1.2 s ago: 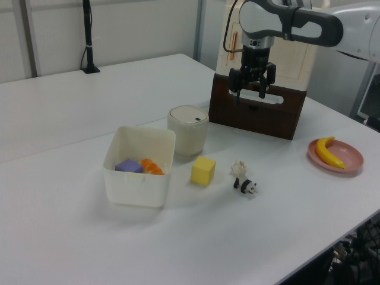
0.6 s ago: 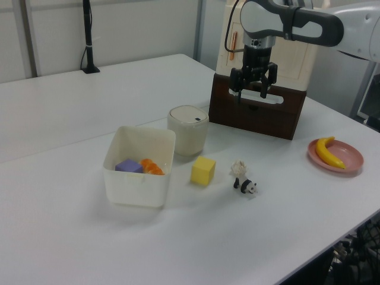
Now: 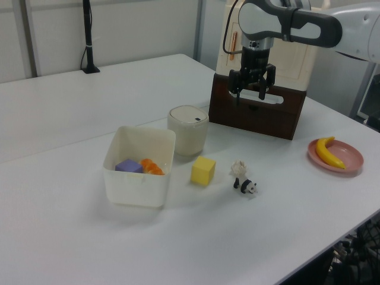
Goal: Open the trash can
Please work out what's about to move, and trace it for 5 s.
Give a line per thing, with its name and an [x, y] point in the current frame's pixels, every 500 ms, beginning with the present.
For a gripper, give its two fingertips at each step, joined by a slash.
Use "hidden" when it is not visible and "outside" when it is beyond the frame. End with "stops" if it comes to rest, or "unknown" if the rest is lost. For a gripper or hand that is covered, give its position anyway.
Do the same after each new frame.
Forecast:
gripper: [261, 99]/[237, 104] [255, 110]/[233, 116] [247, 112]/[231, 122] [232, 126]/[218, 137] [232, 126]/[218, 137] [233, 125]/[219, 136] [234, 122]/[219, 132] [238, 113]/[225, 120] [221, 96]/[214, 98] [207, 103]/[203, 104] [200, 116]/[197, 118]

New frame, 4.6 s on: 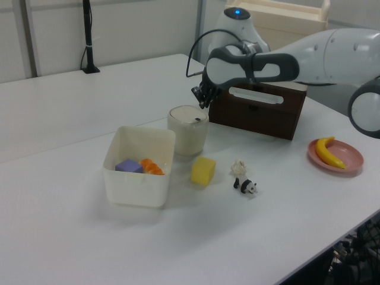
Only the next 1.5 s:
gripper: [206, 105]/[202, 106] [200, 117]/[196, 118] [199, 110]/[195, 111] [237, 96]/[221, 101]

